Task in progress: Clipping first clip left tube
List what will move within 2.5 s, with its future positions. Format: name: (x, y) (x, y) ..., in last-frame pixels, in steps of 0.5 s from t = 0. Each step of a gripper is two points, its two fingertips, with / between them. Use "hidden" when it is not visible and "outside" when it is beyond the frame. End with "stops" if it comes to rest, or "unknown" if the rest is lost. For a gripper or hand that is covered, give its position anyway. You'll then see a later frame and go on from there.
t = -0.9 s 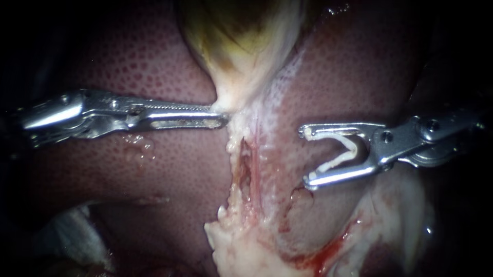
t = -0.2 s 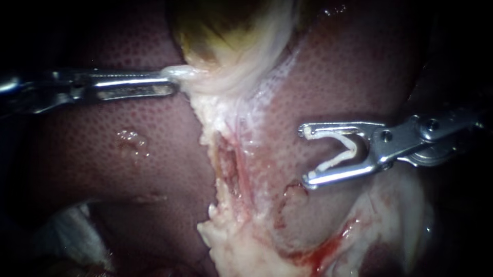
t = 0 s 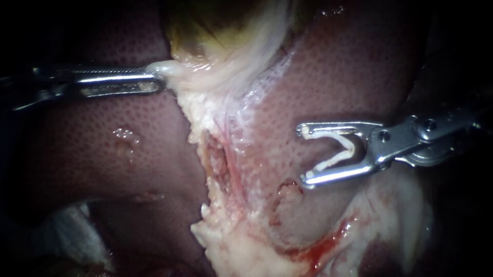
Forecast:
white surgical clip: (331, 152) (294, 160) (236, 179) (223, 187) (211, 195) (204, 196)
left gripper: (164, 84)/(159, 70) (164, 88)/(159, 74) (167, 92)/(162, 77) (168, 94)/(163, 78) stops
right gripper: (297, 129)/(301, 182) (264, 138)/(264, 188) (213, 165)/(213, 205) (201, 173)/(202, 213) (188, 181)/(191, 220) (181, 192)/(182, 206)

